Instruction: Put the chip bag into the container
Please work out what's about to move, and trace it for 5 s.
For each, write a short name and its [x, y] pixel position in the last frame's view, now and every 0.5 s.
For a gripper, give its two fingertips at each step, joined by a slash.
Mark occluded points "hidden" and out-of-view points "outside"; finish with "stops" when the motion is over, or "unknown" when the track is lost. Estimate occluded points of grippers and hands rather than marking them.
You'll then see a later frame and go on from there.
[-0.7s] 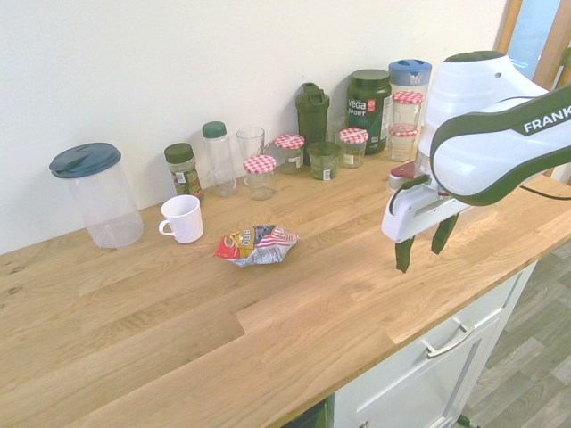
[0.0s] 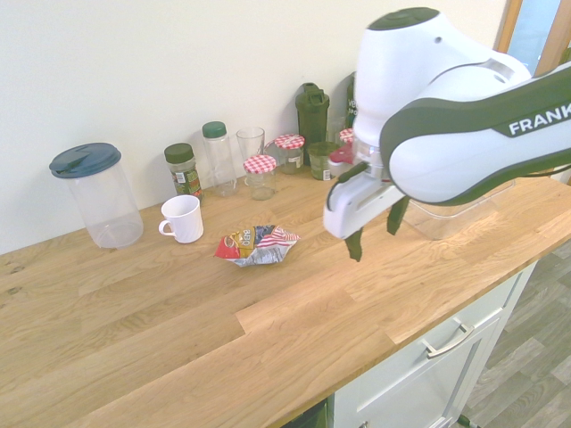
BBQ chip bag: [256, 245] [256, 245] [256, 245] [256, 245] [256, 245] hidden hidden [319, 164] [387, 125] [445, 123] [452, 156]
robot gripper: [357, 260]/[392, 234] [306, 264]/[338, 235] [255, 267]/[284, 236] [225, 267]/[249, 235] [236, 259]/[252, 228] [243, 252]/[251, 235] [248, 244]/[251, 237] [279, 191]/[283, 186] [370, 106]/[375, 103] [434, 103]/[439, 100] [444, 138]/[449, 135]

